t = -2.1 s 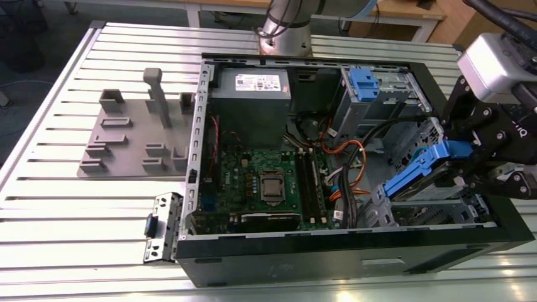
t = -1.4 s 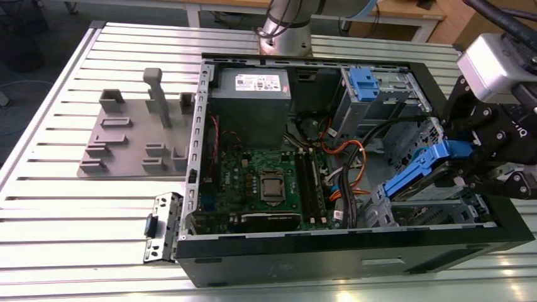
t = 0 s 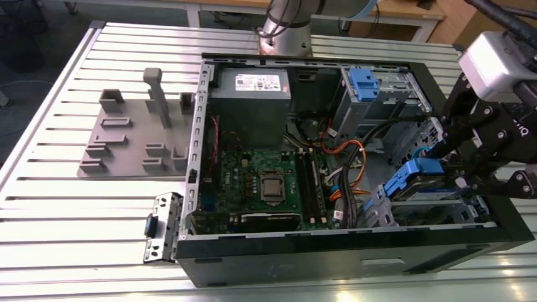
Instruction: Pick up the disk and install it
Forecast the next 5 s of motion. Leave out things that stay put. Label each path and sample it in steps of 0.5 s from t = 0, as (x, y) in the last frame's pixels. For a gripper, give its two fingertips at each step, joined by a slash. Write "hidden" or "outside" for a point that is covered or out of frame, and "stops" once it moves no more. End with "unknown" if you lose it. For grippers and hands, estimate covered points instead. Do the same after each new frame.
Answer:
hard disk in blue caddy: (409, 183) (415, 191) stops
gripper: (433, 157)/(444, 183) (438, 152)/(448, 178) (437, 154)/(446, 177) (436, 165)/(439, 172) (437, 172)/(437, 173) (449, 176)/(449, 176) (459, 178)/(459, 178) (460, 178)/(460, 178) (460, 178)/(460, 178) (460, 178)/(461, 179) (457, 170)/(464, 186)

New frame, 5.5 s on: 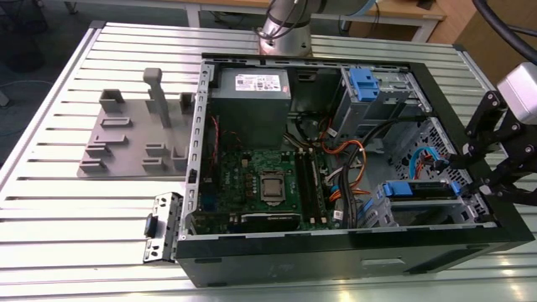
gripper: (456, 167)/(466, 189) (455, 163)/(464, 185) (454, 159)/(463, 181) (453, 155)/(462, 175) (451, 149)/(460, 169) (450, 145)/(459, 164) (448, 145)/(456, 163) (447, 146)/(455, 165) (447, 146)/(455, 164) (449, 151)/(453, 160) (449, 153)/(452, 159)

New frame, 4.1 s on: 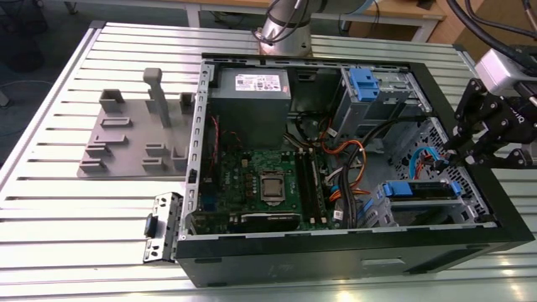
gripper: (447, 147)/(455, 164) (449, 152)/(452, 159) (449, 153)/(452, 159) (451, 152)/(453, 158) (455, 148)/(458, 155) (458, 155)/(461, 161) (457, 162)/(460, 168) (452, 166)/(455, 173) (447, 169)/(450, 175) stops

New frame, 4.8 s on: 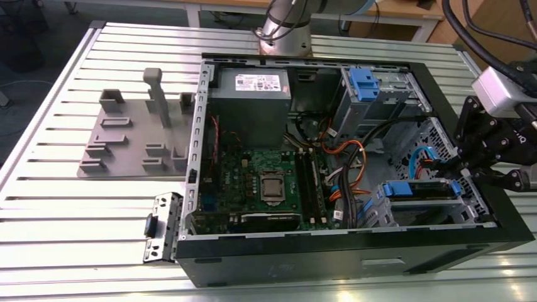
gripper: (447, 170)/(449, 174) (447, 170)/(449, 174) (449, 173)/(450, 177) (447, 177)/(448, 181) (444, 178)/(445, 182) (442, 178)/(443, 182) stops

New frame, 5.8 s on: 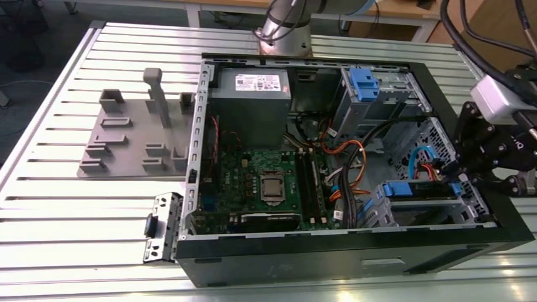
gripper: (444, 172)/(448, 180) (453, 176)/(453, 176) (459, 171)/(459, 171) (467, 164)/(468, 164) (468, 164)/(468, 164) (468, 164)/(468, 164) (465, 159)/(470, 169) (464, 155)/(472, 172) (453, 154)/(461, 171) (444, 153)/(452, 170) (439, 156)/(447, 172)

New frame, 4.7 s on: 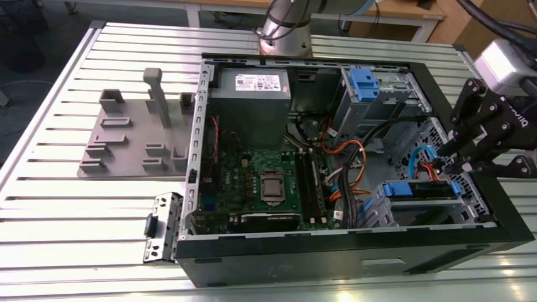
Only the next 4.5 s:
gripper: (442, 154)/(450, 170) (437, 157)/(444, 173) (436, 158)/(443, 174) (436, 159)/(443, 174) (438, 164)/(440, 168) (438, 164)/(440, 168) (435, 165)/(437, 169) (432, 166)/(434, 170) (433, 173)/(435, 177) (432, 175)/(434, 179)

